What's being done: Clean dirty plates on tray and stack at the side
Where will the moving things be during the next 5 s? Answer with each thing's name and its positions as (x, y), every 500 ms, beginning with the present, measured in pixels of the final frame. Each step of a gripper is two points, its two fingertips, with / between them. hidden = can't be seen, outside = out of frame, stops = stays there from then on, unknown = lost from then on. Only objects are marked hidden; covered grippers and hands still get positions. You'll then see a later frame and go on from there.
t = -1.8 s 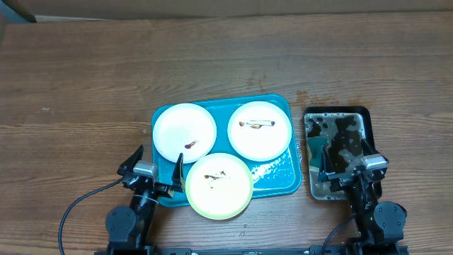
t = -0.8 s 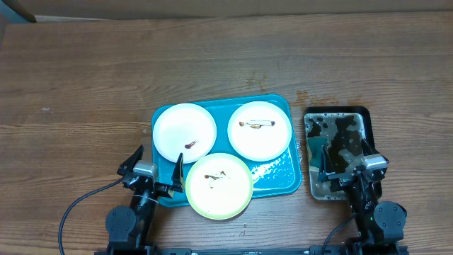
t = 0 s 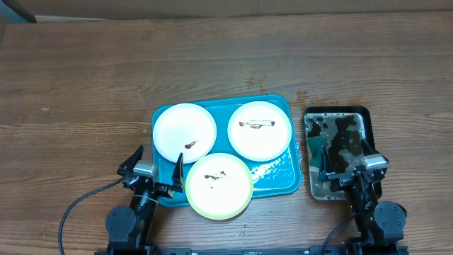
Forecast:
robot's left gripper: (143, 148)/(180, 155) (143, 148)/(180, 155) (143, 148)/(180, 155) (143, 148)/(180, 155) (144, 148)/(180, 155) (144, 159)/(179, 162) (136, 161)/(173, 162) (144, 162)/(180, 164) (150, 165)/(185, 164) (159, 162)/(191, 159) (170, 184)/(203, 180)
robot's right gripper: (323, 148)/(362, 141) (323, 148)/(362, 141) (323, 148)/(361, 141) (323, 147)/(362, 141) (324, 147)/(362, 141) (324, 147)/(363, 141) (325, 155)/(360, 153) (330, 155)/(365, 155) (321, 145)/(355, 151) stops

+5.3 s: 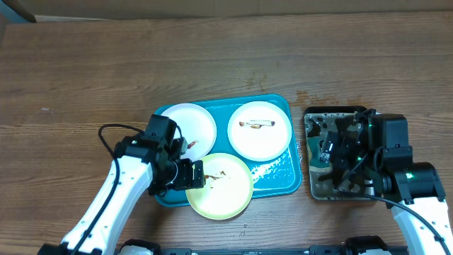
yellow-green plate: (219, 186) (219, 186) (219, 186) (220, 185) (223, 176) stops
robot's left gripper: (171, 187)/(203, 182) (175, 194)/(198, 189) (181, 193)/(192, 190) (187, 187)/(188, 187) (190, 178)/(190, 178) stops
robot's right gripper: (320, 144)/(354, 152) (320, 144)/(354, 152) (320, 144)/(354, 152) (320, 144)/(354, 152) (321, 144)/(355, 152) (323, 143)/(342, 147) (318, 147)/(335, 151) (317, 154)/(334, 158) (321, 157)/(329, 159) (330, 160)/(330, 160) (332, 151)/(333, 151)

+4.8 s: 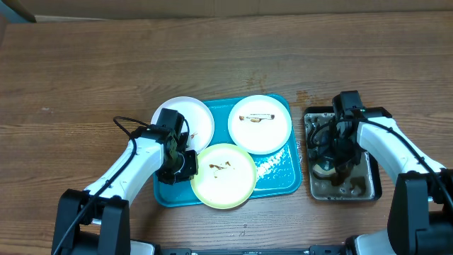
yellow-green plate: (224, 176) (224, 176) (229, 175) (231, 176) (231, 176) (235, 176) (255, 178) (263, 179) stops
white plate with long streaks: (260, 125) (260, 124) (262, 120) (263, 119) (263, 119) (264, 118) stops
green and yellow sponge: (323, 158) (314, 137) (252, 149) (224, 161) (217, 164) (223, 165) (254, 166) (261, 167) stops
robot's left gripper: (190, 176)/(190, 176) (191, 176)/(191, 176) (195, 174)/(195, 174) (198, 176)/(198, 176) (198, 176)/(198, 176) (199, 177)/(199, 177) (200, 177)/(200, 177) (207, 171)/(217, 169) (218, 174)/(234, 174) (226, 177)/(242, 178) (229, 181)/(238, 181)
robot's right gripper: (330, 160)/(330, 160) (318, 140)/(318, 140) (248, 149)/(248, 149) (226, 164)/(226, 164) (218, 166)/(218, 166) (230, 167)/(230, 167) (263, 168)/(263, 168) (269, 167)/(269, 167) stops

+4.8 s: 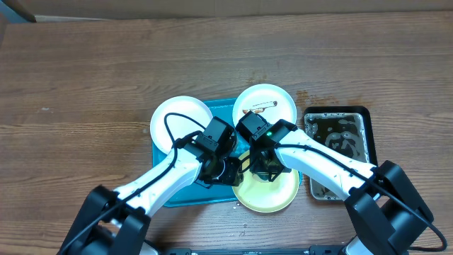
yellow-green plate: (265, 180) (260, 180) (254, 180) (250, 180) (249, 179) (249, 179) (244, 175) (221, 161) (194, 147) (197, 134) (204, 128)
green and yellow sponge: (263, 167) (262, 167) (260, 168) (260, 168) (264, 167) (266, 169) (274, 158) (308, 144) (326, 144) stops
robot's left gripper: (225, 179)/(241, 179) (234, 180)/(235, 180) (220, 174)/(220, 174) (217, 177)/(217, 177) (216, 177)/(216, 177) (217, 177)/(217, 177) (211, 176)/(211, 176) (191, 157)/(191, 157) (164, 140)/(164, 140) (181, 123)/(181, 123) (190, 119)/(190, 119)
robot's right gripper: (269, 168)/(269, 168) (270, 169)/(270, 169) (268, 168)/(268, 168) (270, 167)/(270, 167) (262, 171)/(262, 171) (271, 170)/(271, 170) (266, 155)/(266, 155) (322, 143)/(322, 143) (333, 143)/(333, 143) stops

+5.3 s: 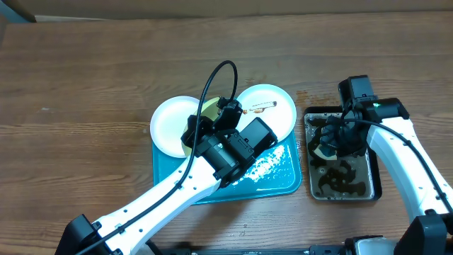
yellow-green plate: (205, 127) (161, 121) (117, 115) (108, 130) (111, 131) (111, 131) hidden hidden hidden hidden (110, 131)
white plate with long streaks: (264, 115) (264, 115) (264, 115) (264, 115) (264, 115) (264, 115) (264, 115) (264, 115) (257, 116) (250, 119) (249, 119)
green and yellow sponge: (326, 146) (326, 147) (326, 147) (326, 148) (334, 130) (325, 142) (321, 149) (323, 150) (310, 138) (317, 144) (326, 142)
black tub of soapy water: (342, 153) (342, 153) (342, 153) (342, 153) (342, 153) (342, 153) (343, 154) (344, 156) (332, 142) (342, 148) (343, 149)
robot's left gripper: (190, 119)/(190, 119) (157, 117)/(157, 117) (86, 131)/(86, 131) (74, 147)/(77, 144) (104, 134)/(113, 125) (165, 135)/(177, 132) (173, 144)/(184, 144) (158, 145)/(170, 143) (156, 146)/(169, 144) (156, 146)/(170, 144) (151, 142)/(175, 138)
robot's right gripper: (333, 145)/(333, 145) (333, 145)/(333, 145) (334, 147)/(334, 147) (334, 148)/(334, 148) (340, 132)/(340, 132) (331, 144)/(331, 144) (336, 156)/(336, 156) (328, 154)/(328, 154) (306, 142)/(306, 142) (320, 147)/(320, 148) (332, 142)/(332, 142)

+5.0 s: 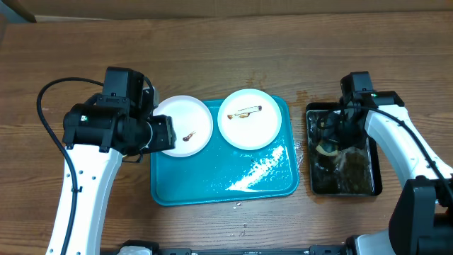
white plate with small stain: (180, 126) (180, 126) (180, 126) (180, 126) (186, 134) (187, 135) (188, 137) (195, 145) (204, 154) (210, 161) (215, 167)
white plate with long streaks: (249, 119) (249, 119) (249, 119) (249, 119) (249, 119) (249, 119) (250, 119) (254, 119) (257, 119) stops
green and yellow sponge: (327, 142) (331, 154) (331, 153) (331, 153) (331, 153) (331, 153) (331, 153) (331, 153) (314, 153) (272, 153) (230, 154)
robot's left gripper: (153, 141)/(174, 137) (154, 123)/(171, 120) (153, 92)/(174, 98) (160, 99)/(177, 110) (167, 109)/(171, 111) (162, 111)/(176, 119) (164, 116)/(178, 123) (168, 134)/(170, 135) (177, 157)/(177, 157) (179, 159)/(179, 159) (185, 173)/(185, 173)
robot's right gripper: (333, 142)/(333, 142) (337, 153)/(337, 153) (337, 153)/(337, 153) (337, 152)/(337, 152) (337, 152)/(337, 152) (337, 152)/(337, 152) (337, 152)/(337, 152) (337, 152)/(337, 152) (335, 153)/(335, 153) (315, 141)/(315, 141) (237, 156)/(237, 156)

